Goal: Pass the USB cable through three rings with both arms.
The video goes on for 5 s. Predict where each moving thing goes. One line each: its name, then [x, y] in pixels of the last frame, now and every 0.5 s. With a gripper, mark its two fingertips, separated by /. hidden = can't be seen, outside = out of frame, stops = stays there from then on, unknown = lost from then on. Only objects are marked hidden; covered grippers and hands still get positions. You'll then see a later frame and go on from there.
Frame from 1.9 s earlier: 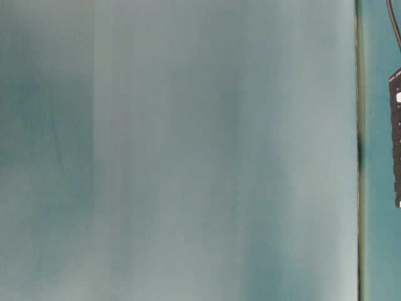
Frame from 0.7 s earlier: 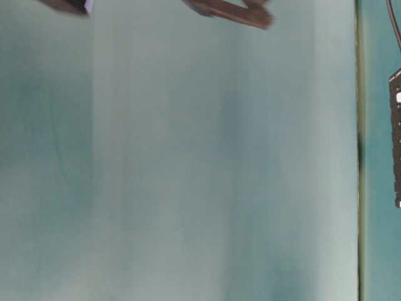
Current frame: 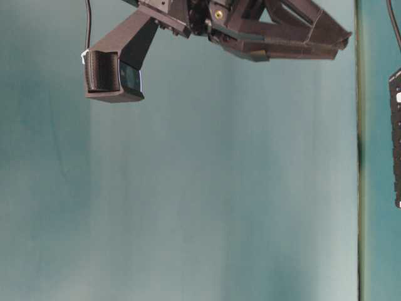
right gripper: [335, 54]/[348, 39] [299, 73]/[318, 46] [142, 78]/[120, 54] [57, 73]/[31, 58] [18, 62]/[10, 60] [197, 61]/[201, 59] [363, 52]/[395, 18] outside outside outside outside

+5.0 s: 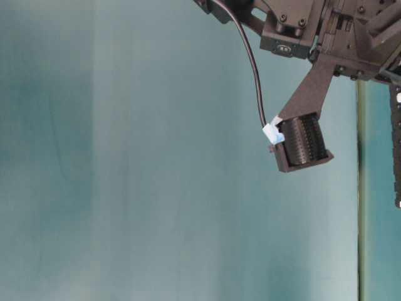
black USB cable: hidden hidden hidden hidden [365, 26] [375, 23] hidden hidden hidden hidden hidden
right gripper: outside outside outside outside [370, 1]/[372, 0] [378, 0]/[380, 0] outside outside outside outside outside
left gripper: outside outside outside outside outside outside outside outside outside [190, 282]/[197, 285] [236, 244]/[244, 248]

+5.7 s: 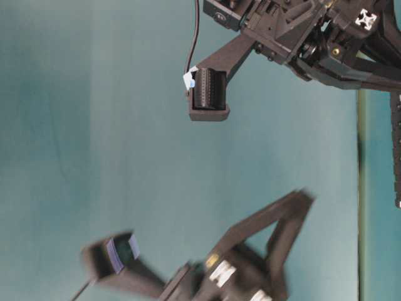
black USB cable: hidden hidden hidden hidden hidden [391, 134] [376, 131] [376, 131] [376, 133] hidden hidden
right gripper: outside outside outside outside outside [388, 94]/[400, 82] [369, 137]/[382, 133] [374, 144]/[383, 142] [380, 149]/[387, 146] outside outside
left gripper: [299, 193]/[308, 197] [391, 139]/[398, 155] outside outside outside [398, 145]/[400, 150] [362, 158]/[367, 163] [359, 161]/[364, 167] [361, 167]/[366, 172] [339, 211]/[353, 220] [315, 256]/[331, 267]

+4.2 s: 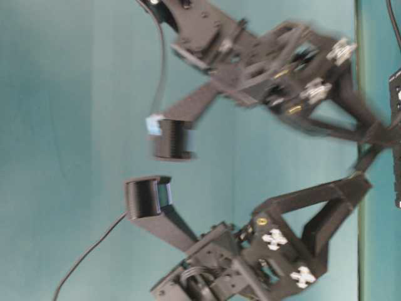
black USB cable: [378, 147] hidden hidden hidden hidden hidden hidden hidden hidden [384, 240] [380, 243]
right gripper: [385, 144]/[394, 142] outside outside outside outside outside outside outside outside [398, 212]/[400, 208] [391, 248]/[397, 247]
left gripper: [363, 177]/[368, 182] [321, 237]/[341, 249] [310, 270]/[322, 281] [307, 280]/[317, 293] [337, 260]/[355, 273] [374, 247]/[398, 257] outside outside outside [371, 256]/[377, 265] [363, 258]/[369, 268]

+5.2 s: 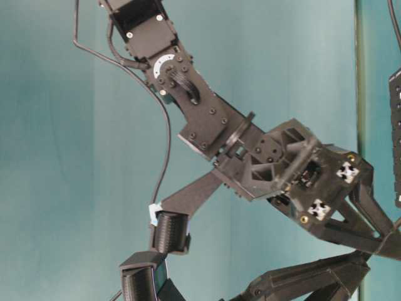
black USB cable: [380, 243] [380, 241] [373, 247] [381, 262] [388, 273] hidden hidden hidden hidden hidden hidden
right gripper: [397, 254]/[400, 255] [388, 255]/[394, 252] [388, 255]/[395, 252] outside outside outside outside outside outside outside outside
left gripper: [362, 256]/[368, 266] [361, 257]/[369, 267] [356, 262]/[373, 276] outside outside outside outside outside outside outside outside

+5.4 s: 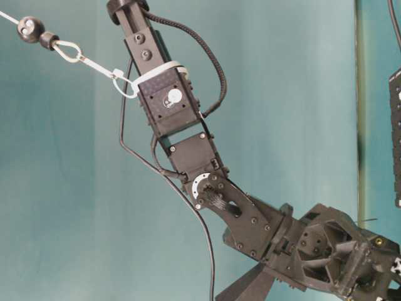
right gripper: outside outside outside outside outside outside outside outside [378, 240]/[383, 236] [359, 221]/[364, 217] [343, 204]/[348, 200]

